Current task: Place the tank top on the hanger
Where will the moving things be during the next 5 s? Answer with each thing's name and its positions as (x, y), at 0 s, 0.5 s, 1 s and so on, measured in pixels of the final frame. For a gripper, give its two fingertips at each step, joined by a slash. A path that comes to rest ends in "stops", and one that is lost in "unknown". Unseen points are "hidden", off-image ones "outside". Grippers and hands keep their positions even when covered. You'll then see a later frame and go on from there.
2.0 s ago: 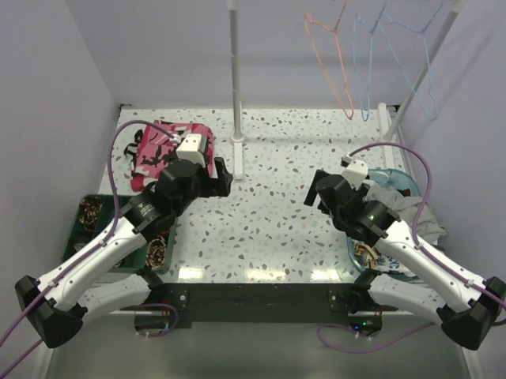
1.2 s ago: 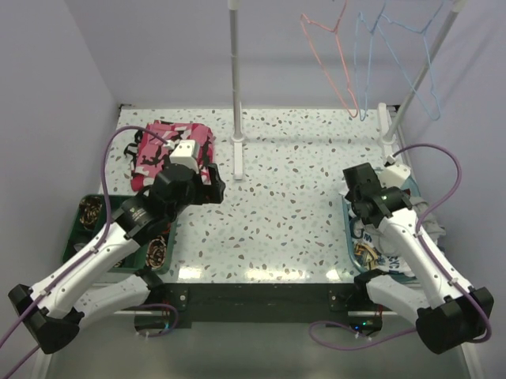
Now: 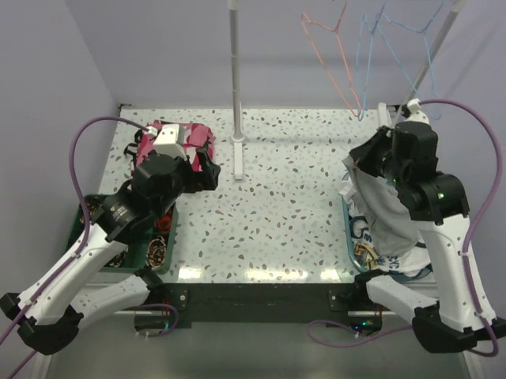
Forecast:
grey tank top: (387, 208) (321, 183) (285, 207) (282, 206) (281, 206) (281, 206) (281, 206) (281, 206) (281, 205) (274, 187) (264, 121)
robot's left gripper: (188, 167)/(218, 167) (168, 139)/(201, 134) (162, 147)/(195, 141) (200, 174)/(229, 176) (190, 186)/(209, 183) (206, 194)/(218, 190) (211, 196)/(222, 192) (217, 195)/(218, 195) (213, 187)/(213, 187) (197, 158)/(197, 158) (154, 25)/(154, 25)
robot's right gripper: (353, 152)/(353, 152) (254, 133)/(254, 133) (242, 184)/(267, 180) (288, 201)/(312, 204) (259, 188)/(280, 186) (246, 197)/(256, 196) (241, 197)/(250, 197) (238, 198)/(246, 198) (242, 196)/(242, 196) (245, 149)/(245, 149) (278, 46)/(278, 46)

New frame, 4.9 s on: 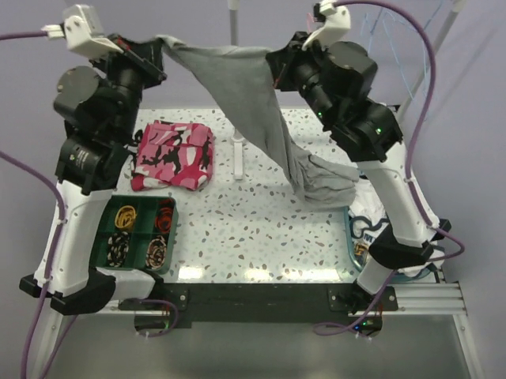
grey tank top: (267, 120) (243, 129) (234, 175) (235, 205) stops
robot's left gripper: (158, 37)/(158, 37) (158, 5)/(158, 5) (205, 190)/(205, 190) (201, 217)/(211, 215) (195, 202)/(203, 201) (197, 203)/(207, 202) (194, 194)/(205, 193) (191, 194)/(204, 193) (189, 196)/(201, 195) stops
robot's right gripper: (269, 54)/(269, 54) (292, 31)/(292, 31) (296, 210)/(296, 210) (292, 229)/(307, 229) (288, 191)/(301, 190) (305, 110)/(322, 110) (325, 41)/(346, 42) (320, 48)/(339, 48) (324, 52)/(336, 52) (330, 42)/(346, 41) (325, 43)/(344, 41)

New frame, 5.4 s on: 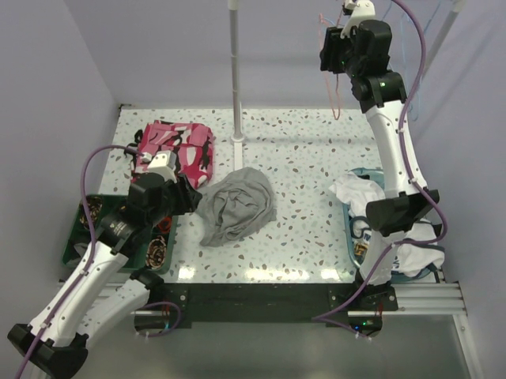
pink wire hanger: (332, 58) (333, 58) (334, 58) (333, 59) (334, 56) (334, 55) (338, 54) (342, 51) (343, 54) (332, 76) (316, 132)
robot's right gripper: (322, 53)/(338, 51) (330, 54)/(338, 54) (329, 72)/(335, 72) (337, 49)/(341, 49) (331, 56)/(337, 56) (334, 54)/(335, 54) (336, 55)/(336, 55) (342, 46)/(342, 46) (341, 56)/(341, 56) (342, 61)/(342, 61) (308, 150)/(309, 150)

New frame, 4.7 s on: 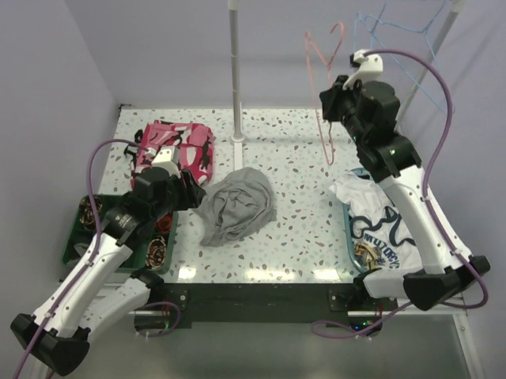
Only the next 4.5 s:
pink wire hanger: (323, 92) (309, 167) (308, 181) (303, 186) (297, 194) (298, 196) (298, 201) (298, 205) stops
robot's left gripper: (190, 192)/(204, 191) (198, 202)/(212, 201) (196, 205)/(211, 203) (189, 217)/(205, 213) (197, 227)/(210, 223) (203, 222)/(213, 219) (203, 220)/(212, 217) (201, 199)/(218, 196) (200, 189)/(218, 187) (201, 187)/(219, 185)
robot's right gripper: (323, 93)/(323, 93) (308, 171)/(309, 171) (306, 183)/(306, 183) (301, 189)/(301, 189) (294, 196)/(295, 196) (295, 196)/(295, 196) (294, 197)/(294, 197) (285, 193)/(301, 190) (288, 182)/(314, 178) (296, 181)/(323, 177)

